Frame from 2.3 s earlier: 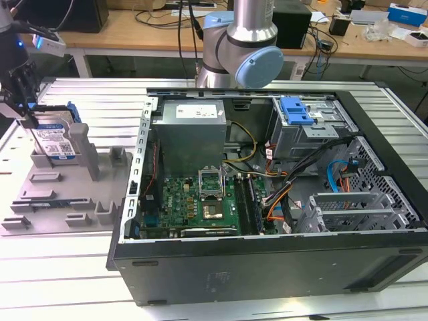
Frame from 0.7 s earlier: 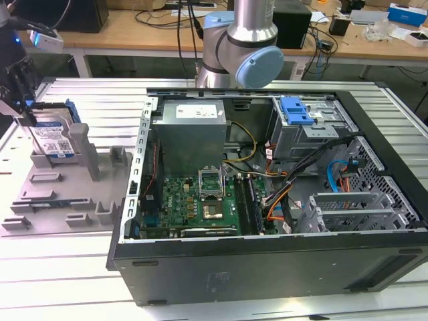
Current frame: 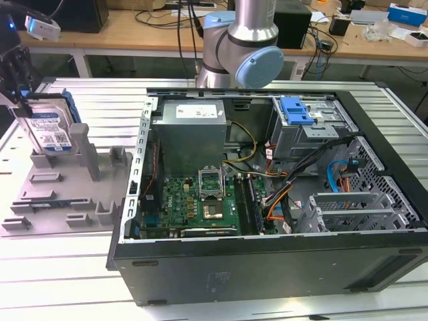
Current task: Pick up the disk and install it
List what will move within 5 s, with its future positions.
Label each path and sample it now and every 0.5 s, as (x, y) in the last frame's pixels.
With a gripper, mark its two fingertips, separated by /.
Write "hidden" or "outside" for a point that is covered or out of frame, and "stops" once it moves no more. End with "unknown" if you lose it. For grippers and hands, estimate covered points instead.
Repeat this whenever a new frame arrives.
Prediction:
hard disk in blue caddy: (51, 125) (49, 120) (46, 113) (41, 101) (36, 88) (33, 79) (30, 71) (27, 62) (25, 55) (23, 48) (23, 47)
gripper: (29, 109)/(24, 117) (28, 103)/(23, 112) (26, 97)/(21, 106) (19, 82)/(13, 90) (12, 66)/(5, 74) (9, 57)/(1, 65) (5, 48)/outside (1, 38)/outside outside outside outside

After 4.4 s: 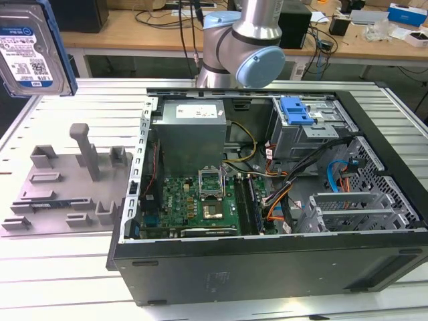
hard disk in blue caddy: (23, 49) (23, 47) (23, 45) (22, 43) (22, 44) (22, 45) (22, 47) (23, 50) (26, 53) (31, 57) (37, 61)
gripper: outside outside outside outside outside outside outside outside outside outside (5, 33)/outside

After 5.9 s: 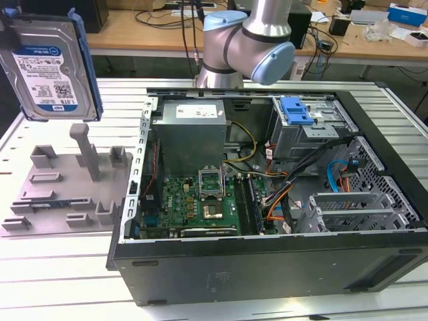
hard disk in blue caddy: (49, 69) (57, 72) (71, 77) (84, 81) (98, 84) (116, 87) (138, 91) (163, 94) (189, 97) (215, 100) (238, 102)
gripper: (17, 39)/(8, 49) (27, 43)/(19, 53) (41, 47)/(33, 57) (54, 51)/(46, 61) (71, 54)/(65, 65) (94, 57)/(89, 68) (117, 61)/(114, 72) (146, 64)/(144, 76) (168, 67)/(168, 78) (192, 70)/(194, 81) (216, 72)/(218, 84)

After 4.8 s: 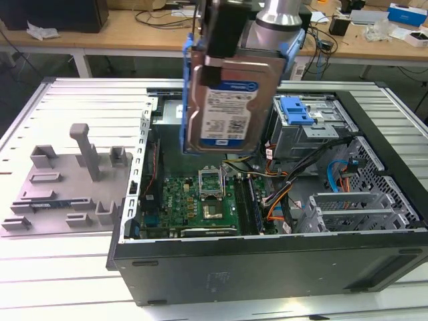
hard disk in blue caddy: (230, 102) (250, 104) (269, 106) (288, 108) (296, 109) (301, 110) (301, 110) (301, 110) (306, 111) (310, 112) (311, 116)
gripper: (208, 71)/(210, 83) (227, 73)/(230, 86) (244, 75)/(249, 88) (264, 77)/(270, 90) (277, 79)/(284, 91) (278, 79)/(285, 92) (278, 79)/(285, 92) (278, 79)/(285, 92) (280, 79)/(287, 92) (286, 82)/(293, 96) (286, 86)/(293, 100)

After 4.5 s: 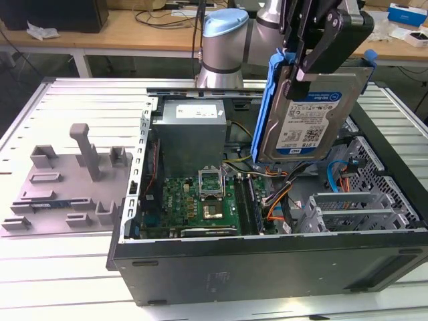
hard disk in blue caddy: (310, 112) (311, 116) (312, 118) (312, 119) (312, 120) (321, 124) (332, 129) (342, 133) (353, 138) (364, 140) (375, 142)
gripper: (286, 82)/(293, 96) (286, 86)/(293, 100) (287, 89)/(294, 103) (287, 90)/(293, 105) (288, 90)/(293, 105) (290, 91)/(296, 106) (299, 97)/(306, 112) (312, 102)/(320, 118) (329, 107)/(338, 123) (349, 111)/(359, 127) (362, 112)/(373, 129)

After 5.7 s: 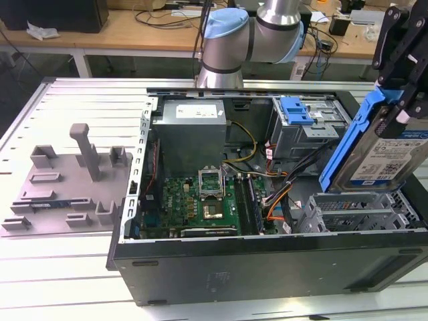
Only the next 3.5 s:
hard disk in blue caddy: (390, 146) (389, 149) (389, 150) (389, 151) (390, 154) (389, 156) (387, 155) (385, 155)
gripper: (373, 116)/(385, 133) (372, 119)/(384, 136) (372, 120)/(384, 136) (372, 122)/(383, 139) (371, 125)/(383, 142) (370, 127)/(383, 143) (367, 127)/(379, 142) (365, 128)/(377, 143)

